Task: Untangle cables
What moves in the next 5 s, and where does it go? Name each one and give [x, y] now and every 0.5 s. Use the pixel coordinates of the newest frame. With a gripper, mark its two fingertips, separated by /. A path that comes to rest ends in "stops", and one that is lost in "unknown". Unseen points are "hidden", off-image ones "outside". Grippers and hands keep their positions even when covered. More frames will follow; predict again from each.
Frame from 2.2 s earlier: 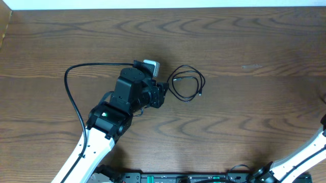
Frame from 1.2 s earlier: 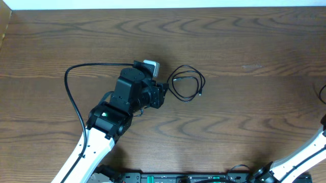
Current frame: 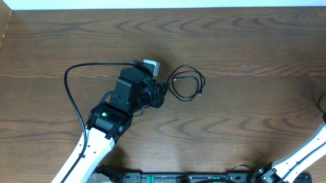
robot's left gripper: [157, 81]/[168, 84] [157, 80]/[169, 84] [156, 80]/[168, 83] [143, 74]/[155, 75] [118, 77]/[131, 75] [119, 79]/[131, 75] [135, 80]/[150, 77] [146, 83]/[160, 81] [157, 85]/[170, 84] [157, 86]/[170, 85] [161, 91]/[175, 90]
robot's right gripper: outside outside outside [309, 51]/outside [258, 46]/[284, 49] [241, 47]/[271, 50] [215, 51]/[238, 49] [206, 69]/[227, 68] [202, 79]/[222, 78] [200, 78]/[220, 78] [194, 77]/[213, 77]

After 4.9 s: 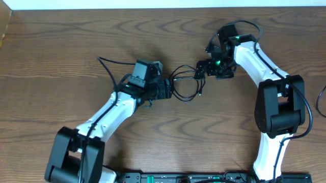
robot's left gripper: [160, 89]/[174, 88] [162, 93]/[175, 93] [165, 90]/[178, 90] [167, 88]/[180, 88] [169, 86]/[182, 86] [169, 85]/[181, 85] [169, 85]/[181, 85] [174, 87]/[185, 86] [175, 89]/[186, 88] stops
robot's right gripper: [195, 77]/[215, 77] [193, 76]/[213, 77] [194, 79]/[214, 79] [195, 79]/[215, 80] [196, 79]/[216, 80] [199, 78]/[218, 80] [196, 76]/[211, 79] [194, 76]/[206, 78] [191, 75]/[203, 78] [190, 75]/[202, 79] [186, 75]/[200, 80]

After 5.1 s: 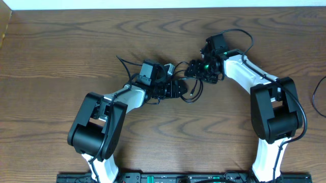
coiled black cable: [187, 82] [193, 86] [190, 88] [187, 90] [182, 90] [175, 90] [171, 91] [168, 91] stops
robot's left gripper: [177, 91]/[187, 90] [178, 91]/[187, 90] [180, 90]/[189, 89] [183, 90]/[191, 90] [183, 90]/[191, 90] [163, 89]/[171, 87] [156, 88]/[165, 87] [151, 77]/[162, 78] [133, 86]/[145, 85] [134, 91]/[146, 91] [140, 91]/[152, 91]
robot's right gripper: [186, 76]/[201, 81] [199, 82]/[217, 89] [189, 77]/[207, 84] [184, 80]/[201, 88] [184, 79]/[200, 87] [186, 77]/[201, 87] [188, 77]/[202, 87] [188, 77]/[202, 87] [185, 79]/[201, 88] [180, 83]/[196, 91] [176, 88]/[192, 97]

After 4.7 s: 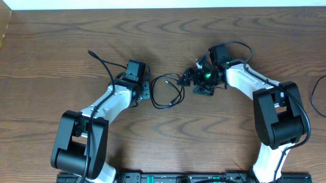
robot's left gripper: [135, 91]/[147, 90] [141, 91]/[153, 90] [141, 90]/[152, 90] [137, 89]/[148, 89] [139, 89]/[150, 90] [144, 90]/[155, 91] [143, 91]/[155, 92] [143, 91]/[155, 92] [144, 92]/[155, 93] [145, 93]/[156, 94] [147, 94]/[158, 95]
robot's right gripper: [179, 86]/[194, 94] [176, 89]/[191, 97] [176, 89]/[191, 97] [176, 89]/[191, 97] [175, 92]/[188, 99] [172, 97]/[181, 103] [177, 101]/[177, 101] [174, 95]/[179, 98] [176, 86]/[182, 90] [178, 83]/[182, 85] [177, 81]/[182, 84]

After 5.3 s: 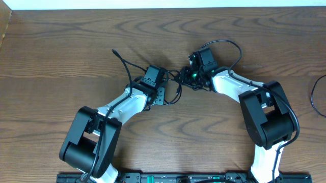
coiled black cable: [165, 86] [166, 86] [166, 85] [167, 86] [167, 90] [167, 90] [170, 91] [174, 91] [211, 78] [232, 78] [247, 72]
robot's left gripper: [150, 94]/[161, 96] [151, 95]/[162, 96] [155, 95]/[166, 96] [157, 95]/[168, 96] [157, 95]/[168, 96] [157, 95]/[168, 96] [160, 83]/[172, 85] [150, 79]/[163, 82] [149, 81]/[162, 83] [151, 83]/[164, 85] [158, 85]/[171, 88]
robot's right gripper: [176, 81]/[182, 83] [176, 80]/[182, 82] [176, 80]/[182, 82] [177, 84]/[183, 86] [178, 93]/[183, 95] [181, 97]/[181, 97] [182, 96]/[182, 96] [185, 94]/[185, 94] [216, 68]/[216, 68] [238, 56]/[238, 56] [289, 22]/[289, 22]

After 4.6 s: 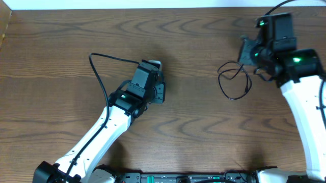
coiled black cable: [235, 79] [252, 74] [267, 78] [225, 69] [218, 81] [219, 84] [219, 84] [219, 84] [219, 84] [219, 84] [214, 86]
robot's left gripper: [152, 84]/[165, 86] [158, 85]/[171, 88] [159, 84]/[171, 87] [157, 84]/[169, 87] [156, 87]/[168, 89] stops
robot's right gripper: [245, 51]/[245, 51] [304, 16]/[304, 16] [288, 16]/[288, 16] [223, 25]/[223, 25] [250, 32]/[266, 33] [227, 51]/[242, 52] [207, 68]/[222, 69] [201, 75]/[216, 77] [200, 75]/[215, 77] [198, 78]/[213, 81] [183, 86]/[196, 86]

